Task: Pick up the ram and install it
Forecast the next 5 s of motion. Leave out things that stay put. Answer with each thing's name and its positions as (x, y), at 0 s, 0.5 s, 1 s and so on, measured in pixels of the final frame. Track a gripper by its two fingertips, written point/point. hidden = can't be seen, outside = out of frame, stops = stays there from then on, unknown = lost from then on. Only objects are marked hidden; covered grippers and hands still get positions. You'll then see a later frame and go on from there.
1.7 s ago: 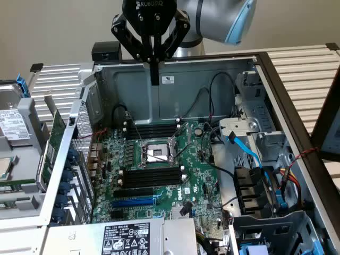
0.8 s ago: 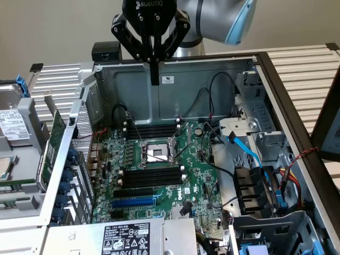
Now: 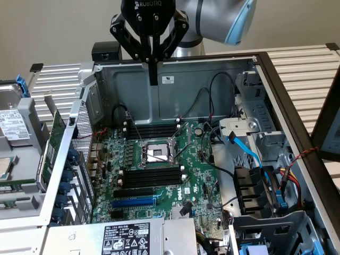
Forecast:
black Robotiq gripper: (152, 85)/(156, 85) (142, 86)/(147, 86) (133, 86)/(137, 86) (123, 87)/(127, 87) (112, 88)/(116, 88) (101, 88)/(105, 88) (89, 89)/(94, 89) (79, 89)/(83, 89) (69, 89)/(73, 89) (59, 90)/(63, 90) (48, 91)/(53, 91)

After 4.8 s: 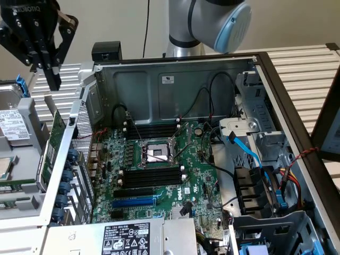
black Robotiq gripper: (53, 90)/(57, 90) (42, 91)/(47, 91) (32, 92)/(36, 92) (22, 92)/(26, 92) (12, 93)/(16, 93) (5, 93)/(8, 92) (0, 92)/(2, 89) outside outside outside outside

